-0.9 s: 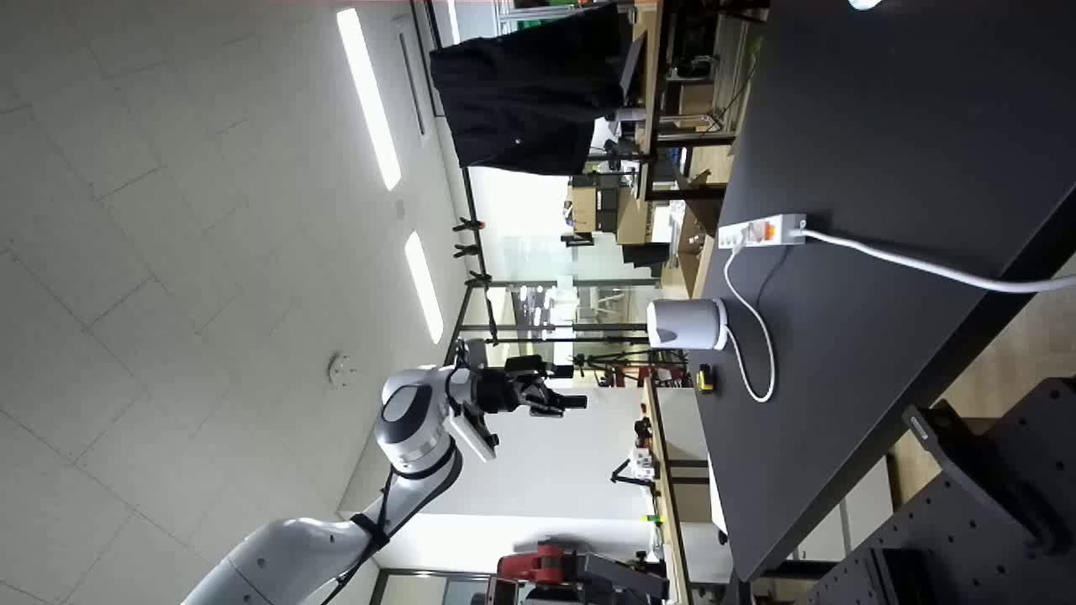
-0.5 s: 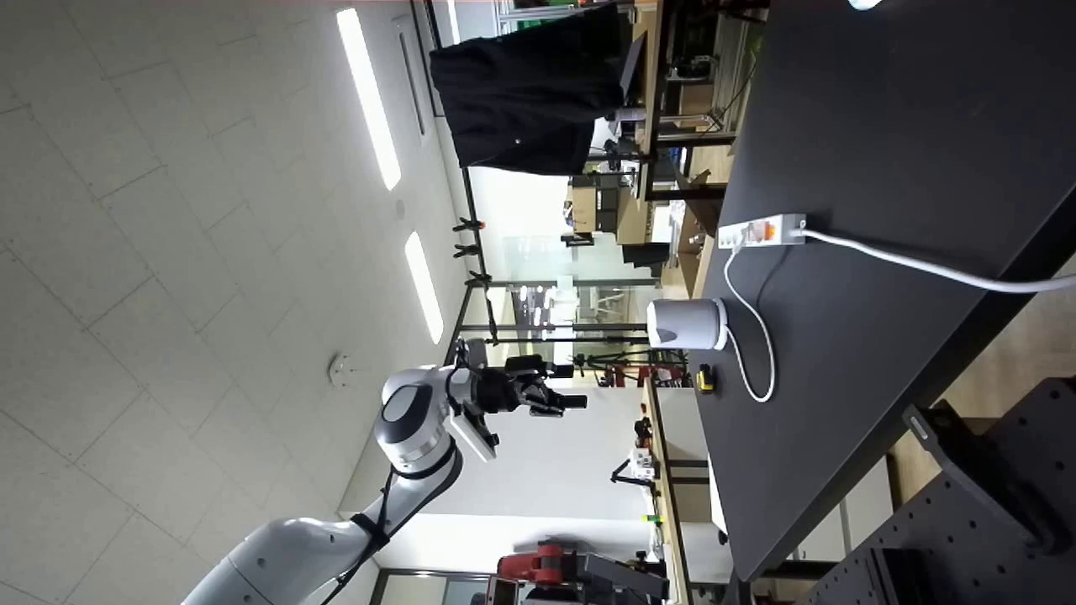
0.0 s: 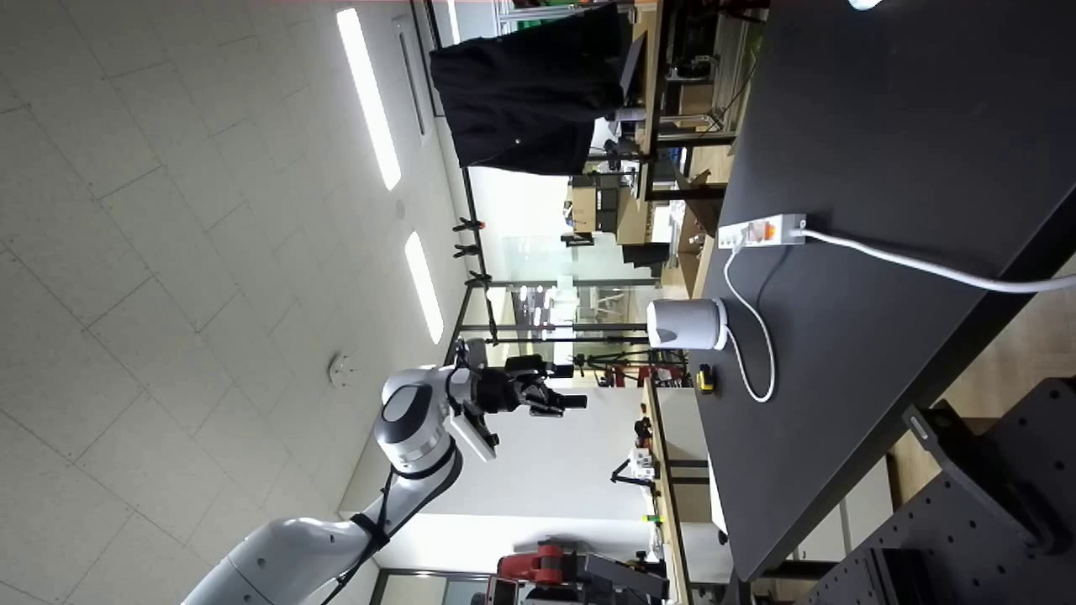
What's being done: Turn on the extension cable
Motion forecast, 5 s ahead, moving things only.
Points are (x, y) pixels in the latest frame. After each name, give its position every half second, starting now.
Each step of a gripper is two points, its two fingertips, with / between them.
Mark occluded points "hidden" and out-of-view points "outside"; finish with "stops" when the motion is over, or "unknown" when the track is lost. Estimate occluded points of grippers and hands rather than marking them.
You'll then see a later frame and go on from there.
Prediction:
black robot gripper: (585, 402)/(572, 371) (599, 373)/(589, 345) (629, 314)/(627, 290) (651, 266)/(651, 253) (652, 255)/(652, 249) (652, 254)/(652, 249) (658, 239)/(658, 234) (677, 223)/(677, 218) (698, 229)/(698, 223) (699, 229)/(699, 223) (729, 232)/(729, 226)

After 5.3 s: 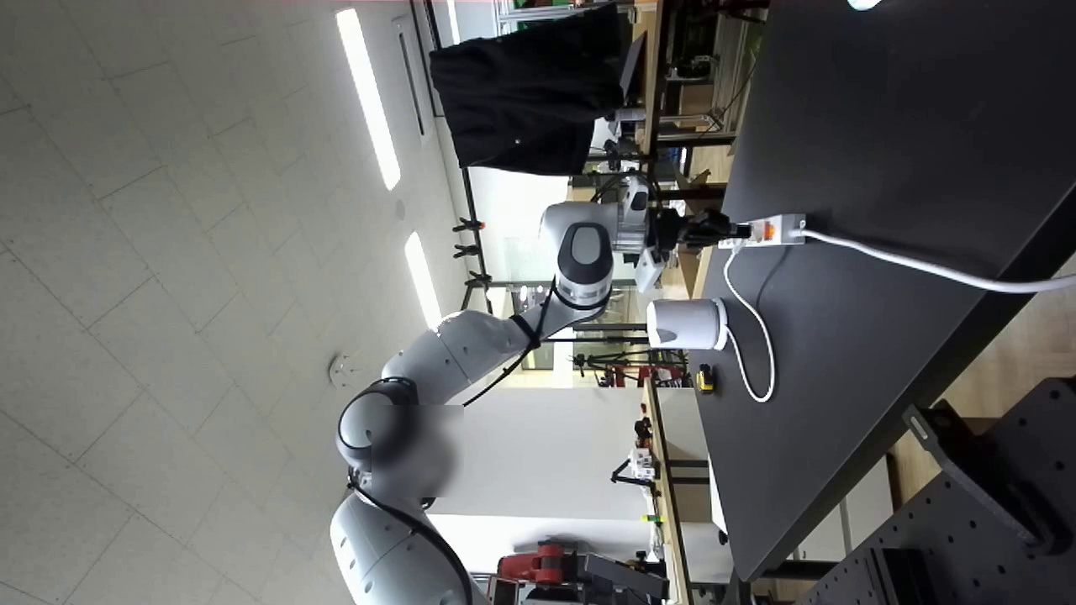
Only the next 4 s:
black robot gripper: (750, 234)/(750, 229) (758, 233)/(758, 228) (765, 232)/(765, 227) (767, 231)/(767, 226) (769, 231)/(769, 226) (772, 237)/(772, 232) (768, 241)/(768, 236) (723, 236)/(723, 231) (701, 245)/(701, 240)

